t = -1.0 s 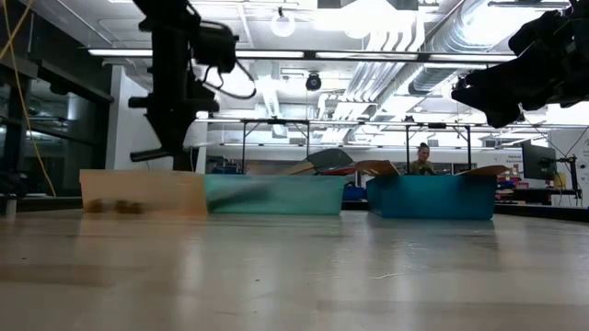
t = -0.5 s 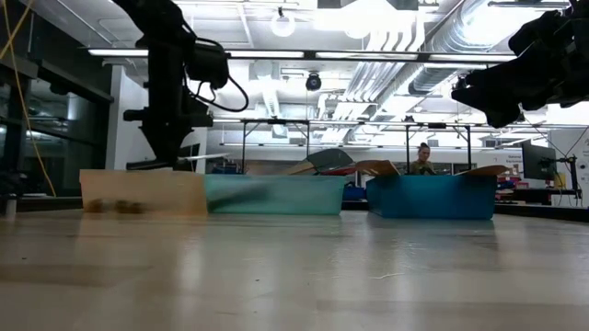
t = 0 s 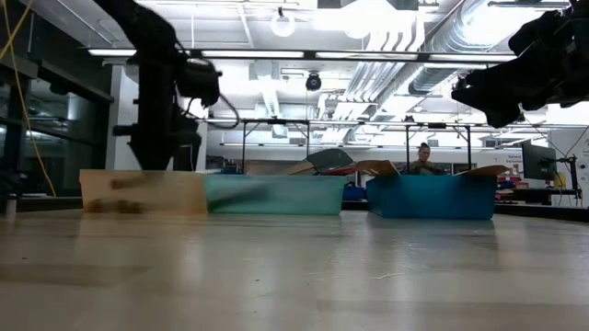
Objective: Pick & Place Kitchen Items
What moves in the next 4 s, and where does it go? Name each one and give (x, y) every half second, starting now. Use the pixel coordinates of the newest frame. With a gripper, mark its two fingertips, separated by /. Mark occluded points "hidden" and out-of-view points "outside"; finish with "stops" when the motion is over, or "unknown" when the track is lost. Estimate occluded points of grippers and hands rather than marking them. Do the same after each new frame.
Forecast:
black-handled knife: (164, 177) (156, 185) (156, 193) (155, 200) stops
robot's left gripper: (151, 176)/(156, 178) (143, 185)/(148, 186) (143, 183)/(152, 186) (208, 147)/(208, 147) (238, 140)/(238, 140) (173, 122)/(173, 122) (125, 80)/(125, 80) (149, 91)/(149, 91) (152, 94)/(152, 94)

